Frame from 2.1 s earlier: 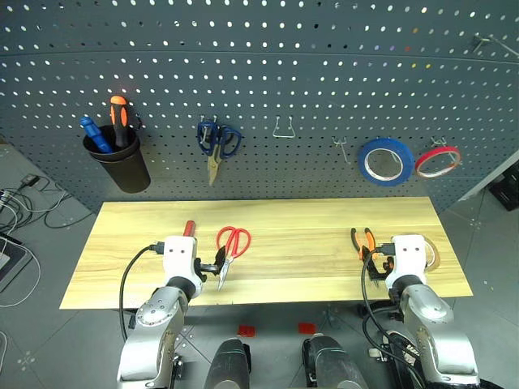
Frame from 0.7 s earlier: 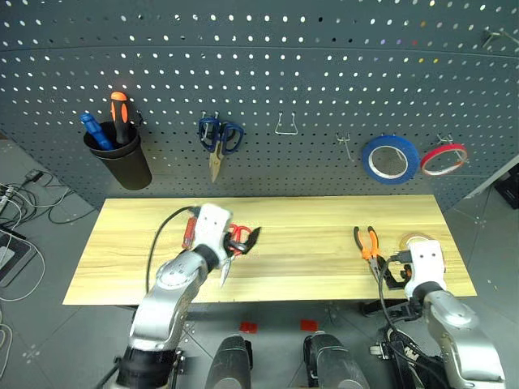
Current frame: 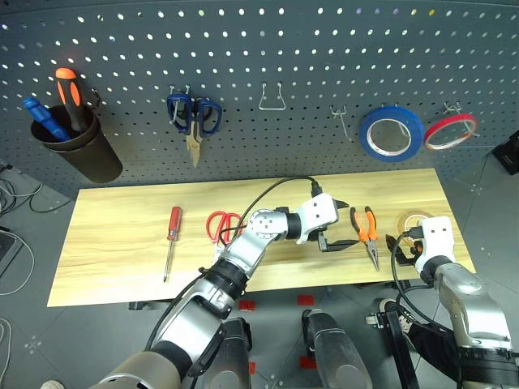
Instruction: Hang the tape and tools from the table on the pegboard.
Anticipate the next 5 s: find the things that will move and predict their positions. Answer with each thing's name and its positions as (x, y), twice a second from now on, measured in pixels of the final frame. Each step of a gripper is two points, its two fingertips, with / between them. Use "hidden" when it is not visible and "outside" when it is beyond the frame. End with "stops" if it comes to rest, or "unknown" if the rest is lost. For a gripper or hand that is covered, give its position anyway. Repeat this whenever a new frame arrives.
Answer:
yellow tape roll: (418, 228) (420, 223) (420, 221) (408, 212) (385, 190) (359, 163) (344, 159) (339, 156) (338, 151) (341, 142) (341, 140)
orange-handled pliers: (367, 234) (369, 230) (370, 227) (369, 230) (366, 237) (365, 246) hidden hidden (368, 244) (369, 238) (368, 235)
red-handled scissors: (221, 236) (221, 231) (220, 229) hidden hidden (227, 244) (230, 246) (230, 246) (229, 244) (228, 238) (227, 237)
red-handled screwdriver: (172, 240) (170, 235) (168, 232) (170, 235) (173, 242) (177, 244) (181, 246) (181, 246) (180, 245) (179, 239) (178, 238)
left gripper: (349, 205)/(360, 241) (355, 203)/(365, 240) (359, 201)/(368, 238) (340, 193)/(354, 227) (304, 183)/(326, 213) (287, 178)/(312, 204) (288, 176)/(315, 202) (295, 191)/(317, 220) (305, 215)/(319, 249) (312, 224)/(324, 260) (313, 222)/(326, 258)
right gripper: (386, 235)/(434, 230) (392, 230)/(428, 225) (401, 225)/(423, 221) (385, 222)/(394, 216) (354, 208)/(361, 198) (333, 184)/(341, 176) (321, 202)/(340, 184) (329, 220)/(360, 201) (349, 224)/(390, 216) (359, 229)/(386, 225) (361, 227)/(377, 223)

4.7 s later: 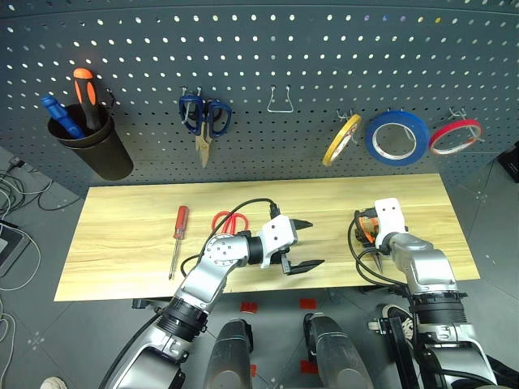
yellow tape roll: (341, 140) (341, 140) hidden hidden hidden hidden (361, 157) (362, 152) (361, 142) (361, 133) (361, 132)
orange-handled pliers: (370, 237) (367, 233) (344, 158) (322, 82) (309, 47) (307, 77) (306, 108) (304, 103) (303, 89) (303, 76) (301, 73)
red-handled scissors: (228, 237) (227, 237) (230, 241) (232, 245) (235, 246) (237, 245) (239, 244) (238, 240) (235, 235) (232, 229) (229, 217)
red-handled screwdriver: (178, 238) (178, 238) hidden hidden hidden hidden hidden hidden hidden (183, 224) (182, 224)
left gripper: (314, 224)/(325, 260) (313, 220)/(326, 256) (288, 191)/(311, 219) (263, 162)/(296, 182) (242, 134)/(284, 148) (238, 135)/(281, 148) (234, 137)/(279, 148) (227, 168)/(268, 177) (221, 199)/(256, 208) (215, 230)/(243, 239) (218, 226)/(232, 231)
right gripper: (362, 229)/(381, 225) (360, 226)/(374, 222) (333, 152)/(357, 143) (306, 78)/(340, 64) (290, 45)/(329, 31) (290, 80)/(329, 66) (290, 115)/(329, 102) (295, 160)/(329, 140) (290, 204)/(315, 176) (285, 249)/(302, 213) (282, 245)/(299, 209)

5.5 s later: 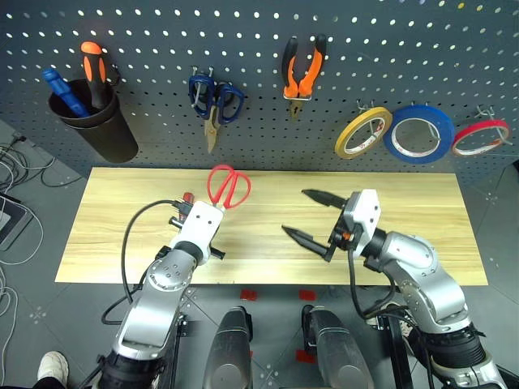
yellow tape roll: (363, 132) (372, 142) (382, 151) (383, 154) (378, 153) (375, 153) (372, 153) (372, 146) (378, 130) (377, 124) (378, 122)
orange-handled pliers: (302, 74) (315, 86) (327, 96) (331, 101) (328, 102) (325, 101) (324, 101) (322, 92) (320, 68) (317, 58) (319, 54)
red-handled scissors: (225, 199) (215, 142) (206, 89) (233, 95) (254, 123) (248, 138) (242, 136) (234, 124) (226, 105) (219, 98) (213, 97)
red-handled screwdriver: (182, 224) (191, 225) (199, 226) hidden hidden hidden hidden (194, 223) (188, 217) stops
left gripper: (217, 208)/(221, 210) (206, 162)/(213, 163) (200, 117)/(209, 119) (225, 124)/(234, 126) (245, 149)/(253, 151) (239, 162)/(246, 164) (215, 187)/(245, 191) (170, 200)/(217, 203) (162, 198)/(203, 201) (180, 199)/(197, 200) (186, 203)/(197, 205)
right gripper: (281, 226)/(301, 190) (282, 194)/(307, 161) (278, 169)/(309, 137) (280, 164)/(313, 132) (281, 171)/(313, 141) (282, 171)/(314, 142) (283, 185)/(313, 155) (263, 210)/(289, 178) (245, 216)/(270, 184) (241, 213)/(268, 183) (248, 209)/(273, 179)

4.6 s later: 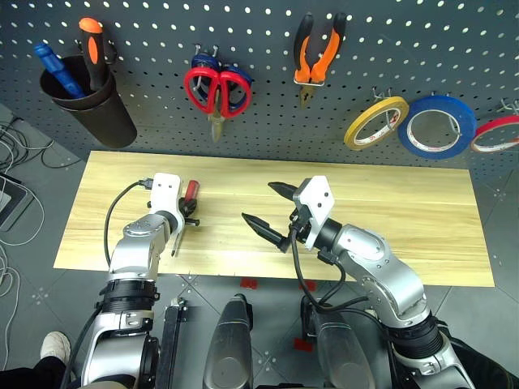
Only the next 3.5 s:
yellow tape roll: (376, 123) (378, 122) (374, 135) (386, 144) (387, 148) (387, 153) (375, 156) (373, 165)
orange-handled pliers: (316, 57) (319, 53) (319, 75) (334, 86) (338, 91) (338, 98) (333, 105) (328, 117)
red-handled scissors: (217, 98) (212, 97) (221, 112) (239, 115) (247, 120) (251, 125) (249, 130) (251, 139)
red-handled screwdriver: (186, 215) (187, 219) (174, 154) hidden (128, 45) hidden (144, 96) (152, 108)
left gripper: (183, 199)/(195, 200) (187, 204)/(198, 206) (171, 143)/(182, 145) (122, 24)/(132, 24) (120, 19)/(131, 19) (96, 36)/(147, 33) (152, 96)/(210, 101) (192, 205)/(238, 211)
right gripper: (241, 213)/(268, 183) (250, 207)/(275, 178) (268, 150)/(306, 122) (258, 105)/(300, 84) (258, 99)/(301, 79) (261, 104)/(304, 83) (293, 152)/(332, 124) (350, 213)/(398, 211)

